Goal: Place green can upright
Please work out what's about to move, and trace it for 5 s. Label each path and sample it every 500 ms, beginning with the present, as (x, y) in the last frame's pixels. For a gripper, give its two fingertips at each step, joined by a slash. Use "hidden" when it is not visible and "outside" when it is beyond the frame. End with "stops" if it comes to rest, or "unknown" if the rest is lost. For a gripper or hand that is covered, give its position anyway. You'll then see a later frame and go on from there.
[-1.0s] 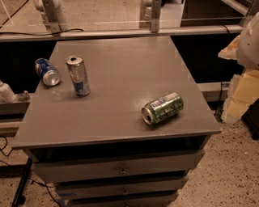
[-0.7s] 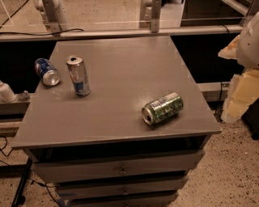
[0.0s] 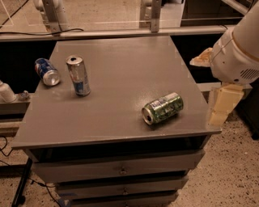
green can: (163, 108) (163, 108) (163, 108) (163, 109) (163, 110) (162, 107) (163, 100) (163, 85) (163, 76) (163, 78) (162, 80)
robot gripper: (191, 63)/(212, 128) (171, 73)/(201, 131) (152, 84)/(191, 134) (141, 94)/(178, 134) (143, 103)/(162, 125) (146, 103)/(160, 122) (147, 95)/(158, 115) (148, 78)/(155, 96) (148, 67)/(153, 84) (153, 64)/(152, 81) (155, 65)/(153, 83)

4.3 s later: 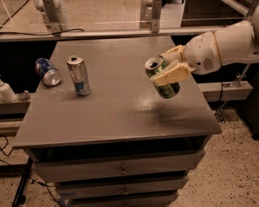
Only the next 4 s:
green can: (163, 77) (163, 79) (162, 81) (163, 84) (164, 87) (165, 91) (166, 92) stops
robot gripper: (152, 63)/(151, 81) (154, 64)/(153, 82) (157, 66)/(154, 84) (159, 68)/(155, 86) (160, 72)/(157, 89) (161, 75)/(158, 93) (171, 69)/(168, 93) (185, 57)/(182, 92) (199, 45)/(196, 91)

